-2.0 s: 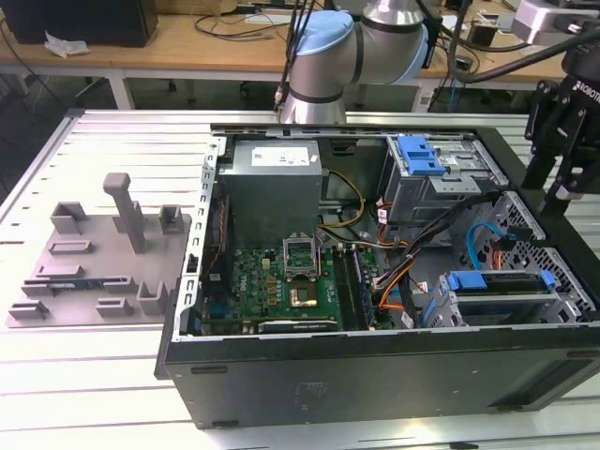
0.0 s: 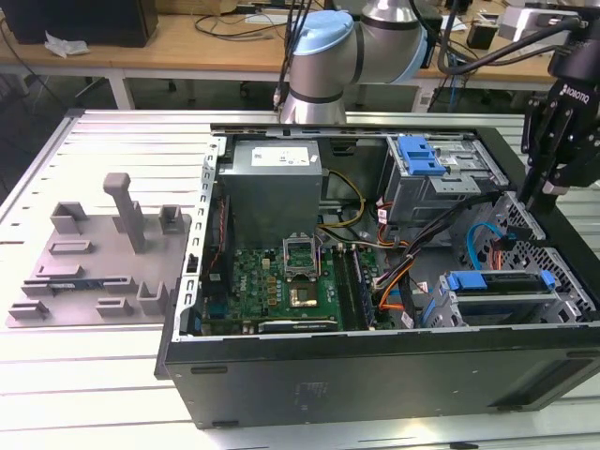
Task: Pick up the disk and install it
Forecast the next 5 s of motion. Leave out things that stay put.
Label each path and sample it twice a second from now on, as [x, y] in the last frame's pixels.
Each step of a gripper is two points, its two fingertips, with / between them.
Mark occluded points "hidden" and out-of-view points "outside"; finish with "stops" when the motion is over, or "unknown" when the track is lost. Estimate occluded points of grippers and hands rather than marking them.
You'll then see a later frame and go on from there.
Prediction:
gripper: [532, 195]/[540, 204] [535, 200]/[544, 209] [532, 206]/[541, 215] [528, 208]/[537, 217] [523, 208]/[531, 217] [521, 211]/[529, 220] [521, 213]/[528, 221] [520, 213]/[527, 221] [521, 215]/[528, 222] [520, 218]/[526, 226] [519, 220]/[526, 228]

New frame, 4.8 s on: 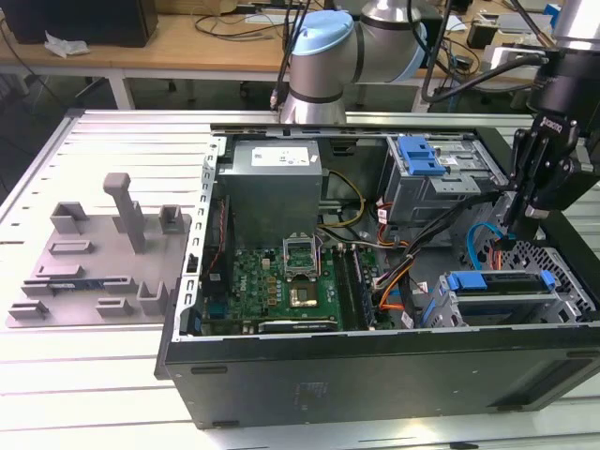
black SATA power connector with red and orange wires: [519, 233] [519, 233] [519, 233] [519, 234] [520, 234] [520, 234] [521, 234] [521, 236] [522, 239] [522, 242] [521, 246]
gripper: [519, 220]/[526, 228] [520, 221]/[527, 229] [519, 219]/[527, 227] [522, 222]/[525, 226] [523, 223]/[525, 226] [523, 223]/[526, 226] [525, 223]/[528, 226] [528, 223]/[531, 226] [529, 228]/[532, 231] [528, 229]/[531, 233] [528, 233]/[530, 236]

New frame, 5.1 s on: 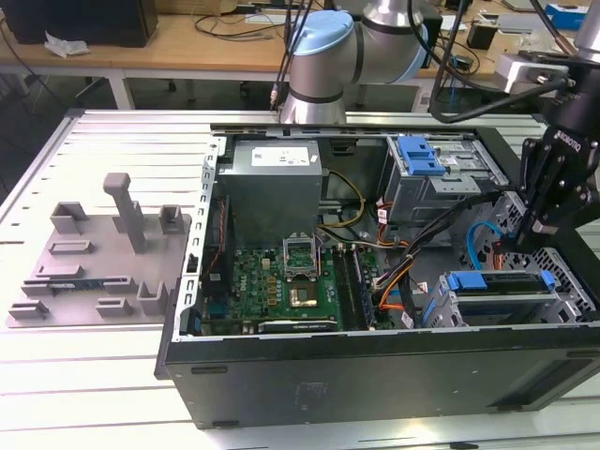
black SATA power connector with red and orange wires: [520, 247] [520, 248] [521, 249] [521, 250] [522, 253] [522, 256] [522, 258] [523, 260] stops
gripper: [529, 235]/[531, 239] [527, 237]/[530, 241] [527, 235]/[529, 239] [528, 237]/[531, 242] [529, 240]/[532, 244] [529, 243]/[532, 248] [531, 246]/[534, 251] [533, 248]/[536, 253] stops

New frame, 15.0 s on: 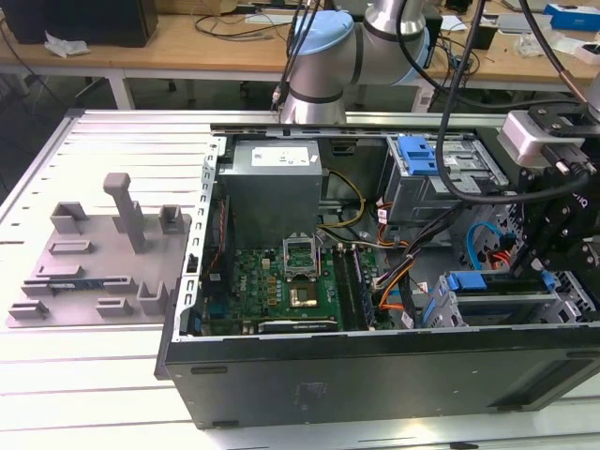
gripper: [525, 262]/[528, 267] [524, 258]/[530, 268] [530, 250]/[537, 260] [535, 243]/[542, 253] [538, 239]/[545, 249] [538, 238]/[545, 249] [538, 238]/[545, 248] [537, 237]/[544, 247] [536, 236]/[543, 246] [534, 231]/[541, 241] [533, 228]/[540, 238]

